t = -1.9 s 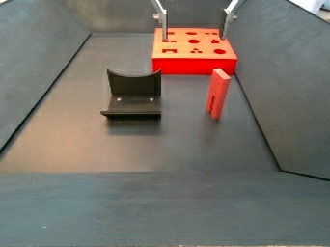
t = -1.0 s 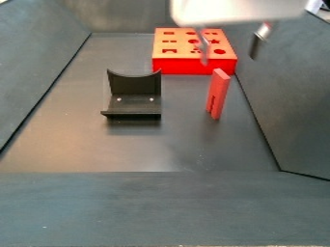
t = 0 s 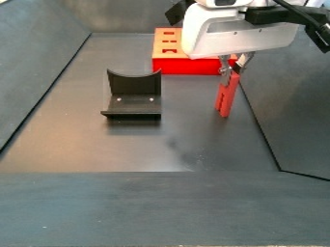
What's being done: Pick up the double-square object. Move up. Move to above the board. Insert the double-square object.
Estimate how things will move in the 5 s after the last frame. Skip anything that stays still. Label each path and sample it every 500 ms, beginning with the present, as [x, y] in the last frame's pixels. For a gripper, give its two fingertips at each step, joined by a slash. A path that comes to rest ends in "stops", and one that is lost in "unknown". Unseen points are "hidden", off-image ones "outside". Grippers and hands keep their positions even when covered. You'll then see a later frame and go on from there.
red double-square peg: [227, 92] [225, 92] [225, 88] [226, 72] [222, 46] [214, 17] hidden hidden hidden hidden hidden
gripper: [221, 84]/[237, 81] [219, 83]/[235, 80] [218, 83]/[235, 80] [222, 62]/[239, 60] [214, 34]/[233, 34] outside outside outside outside outside outside

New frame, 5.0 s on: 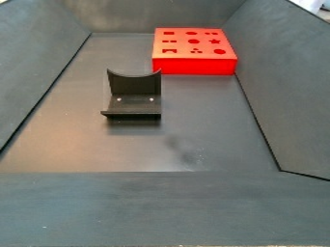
red double-square peg: hidden hidden hidden [181, 2] [176, 9] [173, 15] [173, 21] [169, 23] [166, 23] [168, 25] [170, 26]
gripper: outside outside outside outside outside [171, 0]/[172, 4] [172, 11]/[174, 16] [168, 12]/[169, 17] [166, 11]/[166, 16] [168, 11]/[169, 15] [167, 14]/[168, 18]

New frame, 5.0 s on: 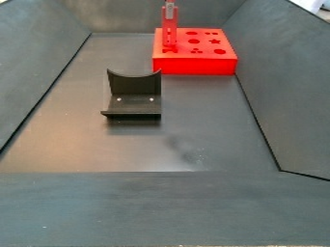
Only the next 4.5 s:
red double-square peg: [170, 26] [171, 24] [173, 22] [172, 22] [171, 24] [171, 24] [173, 25] [174, 27] [170, 29] [167, 35]
gripper: [167, 14]/[168, 18] [166, 13]/[168, 17] [170, 10]/[172, 15] [170, 10]/[172, 15] [169, 12]/[171, 17] [168, 12]/[170, 17] [169, 12]/[171, 17] [175, 15]/[177, 20] [170, 17]/[172, 22] [164, 28]/[166, 33]

